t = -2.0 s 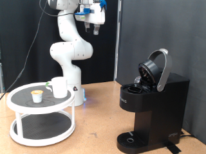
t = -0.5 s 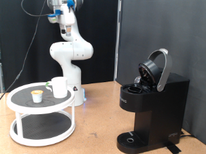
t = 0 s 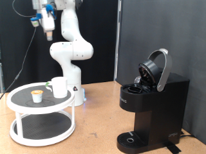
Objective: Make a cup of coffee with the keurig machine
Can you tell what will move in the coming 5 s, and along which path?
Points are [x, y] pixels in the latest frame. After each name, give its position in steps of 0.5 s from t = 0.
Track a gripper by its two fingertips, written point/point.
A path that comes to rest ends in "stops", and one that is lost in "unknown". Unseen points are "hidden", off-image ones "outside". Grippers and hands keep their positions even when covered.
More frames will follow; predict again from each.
gripper: [47, 37]/[49, 40] [34, 39]/[35, 42] [34, 42]/[35, 45] [34, 55]/[34, 58] [35, 67]/[35, 71] [36, 74]/[36, 79] [36, 81]/[36, 86] [36, 86]/[36, 92] [35, 90]/[35, 96] [35, 93]/[35, 98] [36, 93]/[36, 99]

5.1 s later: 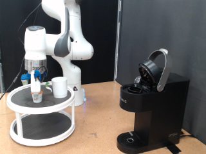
white coffee pod with orange top: [37, 96] [37, 96] [37, 95] [38, 89] [40, 82] [52, 74] [65, 67] [80, 61] [98, 53] [114, 47] [118, 48]
gripper: [36, 93]/[36, 99] [37, 93]/[37, 99] [38, 93]/[39, 96] [39, 86]/[39, 90] [38, 80]/[38, 83] [52, 73]/[52, 74] [65, 66]/[66, 67] [81, 60]/[82, 61] [99, 52]/[101, 52] [113, 45]/[116, 44] [116, 46]/[119, 45]

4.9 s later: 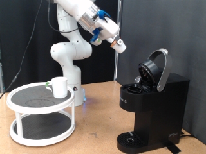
white coffee pod with orange top: [118, 46] [117, 56] [122, 62] [127, 68] [131, 74] [131, 80] [132, 85] [133, 86] [134, 87] [134, 87] [135, 89]
gripper: [117, 45]/[120, 44] [116, 53]/[119, 54] [120, 60]/[123, 61] [126, 65]/[130, 67] [130, 71]/[134, 73] [129, 77]/[134, 79] [130, 82]/[134, 85] [131, 84]/[136, 86] [130, 82]/[138, 86] [131, 76]/[139, 79] [130, 79]/[138, 83]

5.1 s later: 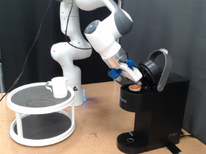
gripper: [130, 80]/[138, 84] [131, 76]/[139, 80] [128, 71]/[134, 74] [130, 56]/[136, 57] [130, 38]/[136, 35] [132, 35]/[139, 32] [148, 34]/[156, 32] [162, 31]/[173, 29] [176, 33]/[188, 32] [183, 38]/[197, 38] [181, 39]/[191, 39]

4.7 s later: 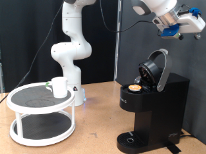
black Keurig lid with silver handle: [155, 70] [154, 70] [154, 70] [152, 70] [148, 72] [144, 75] [142, 79] [141, 82] [141, 84] stops
gripper: [182, 39]/[197, 38] [178, 41]/[184, 41] [169, 48]/[169, 48] [163, 51]/[163, 51] [153, 52]/[153, 52] [141, 55]/[141, 55] [131, 62]/[131, 62] [123, 77]/[123, 77] [121, 81]/[121, 81] [121, 77]/[121, 77] [122, 68]/[122, 68]

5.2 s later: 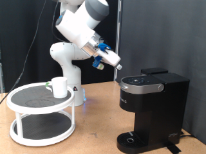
gripper: [120, 68]/[120, 68] [106, 65]/[106, 65] [99, 61]/[99, 61] [86, 57]/[86, 57] [74, 53]/[74, 53] [67, 55]/[67, 55] [56, 54]/[56, 54] [51, 54]/[51, 54] [51, 65]/[51, 65] [52, 71]/[50, 72] [51, 77]/[48, 79]

